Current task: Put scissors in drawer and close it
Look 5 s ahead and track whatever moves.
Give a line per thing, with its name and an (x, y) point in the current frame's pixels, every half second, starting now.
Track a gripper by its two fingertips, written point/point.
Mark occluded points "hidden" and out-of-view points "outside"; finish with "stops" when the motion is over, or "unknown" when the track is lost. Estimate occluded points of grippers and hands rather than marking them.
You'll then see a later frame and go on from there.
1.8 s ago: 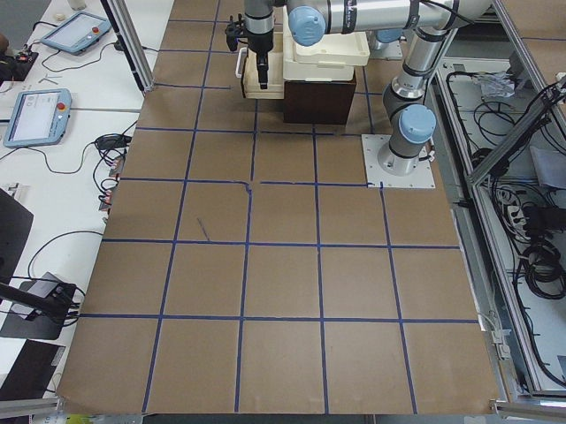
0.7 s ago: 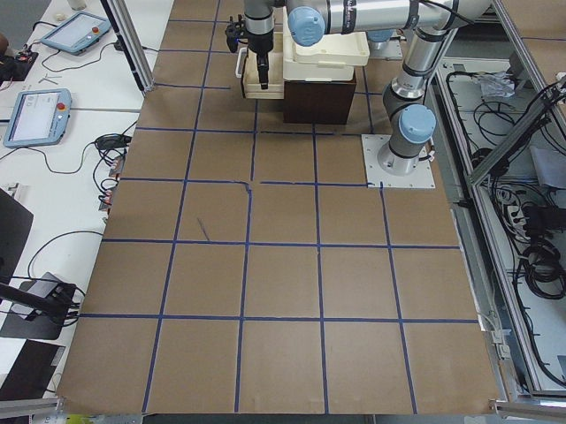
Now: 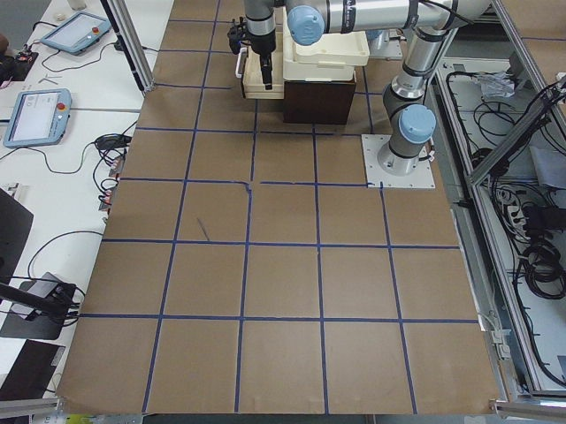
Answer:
robot's right gripper: outside outside (276, 3)/outside (276, 7)/(259, 5) (276, 9)/(260, 7) (275, 8)/(261, 7) (272, 9)/(264, 8) (269, 6)/(264, 6) outside outside outside

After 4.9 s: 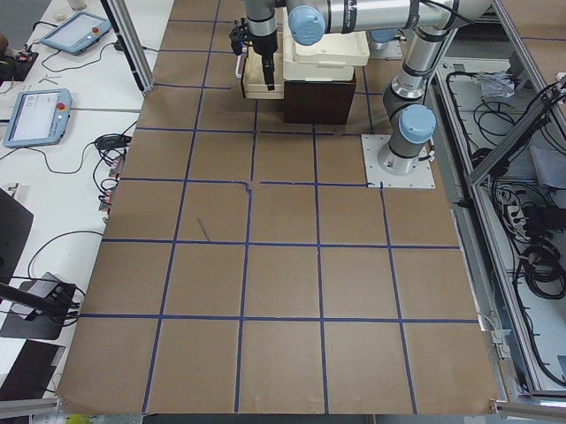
orange-handled scissors: hidden hidden hidden (255, 52) (255, 54) (257, 58) (259, 61) (261, 67) (262, 73) stops
robot's right gripper: outside (255, 13)/(248, 11) (258, 35)/(251, 34) (259, 44)/(251, 44) (262, 52)/(255, 52) (265, 53)/(258, 53) (268, 56)/(261, 55) (269, 57)/(262, 57) (272, 52)/(256, 51) (263, 18)/(246, 13) outside

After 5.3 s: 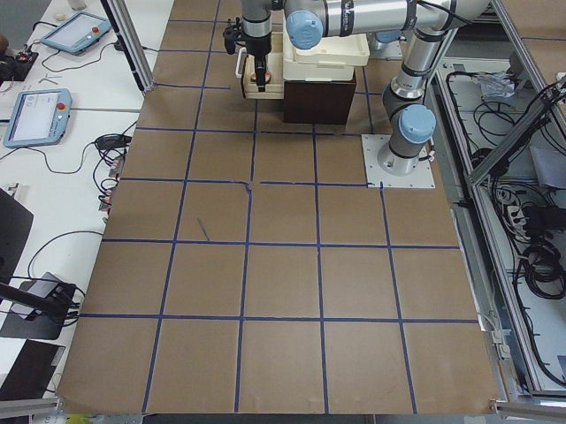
orange-handled scissors: (262, 73) (262, 73) (262, 73) (262, 73) (262, 73) (262, 73) (264, 73) (268, 73) (273, 73) (278, 73) (282, 73)
wooden drawer with white handle: (263, 69) (263, 69) (263, 69) (263, 69) (263, 69) (263, 69) (266, 69) (271, 70) (277, 70) (281, 70) (286, 70)
robot's left gripper: (261, 92)/(261, 73) (240, 92)/(242, 74) (219, 94)/(222, 74) (218, 95)/(221, 76) (228, 92)/(231, 73) (235, 95)/(238, 76) (240, 94)/(243, 75) (246, 93)/(248, 74) (252, 92)/(254, 73) (258, 92)/(260, 72) (263, 92)/(264, 73)

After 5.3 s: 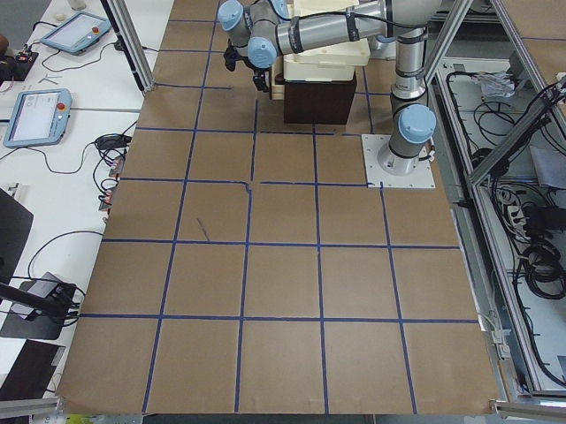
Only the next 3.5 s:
robot's left gripper: (267, 91)/(267, 72) (273, 89)/(272, 70) (274, 89)/(274, 70) (277, 89)/(276, 70) (275, 88)/(274, 69) (257, 83)/(257, 64) (247, 74)/(247, 55) (250, 75)/(251, 58)

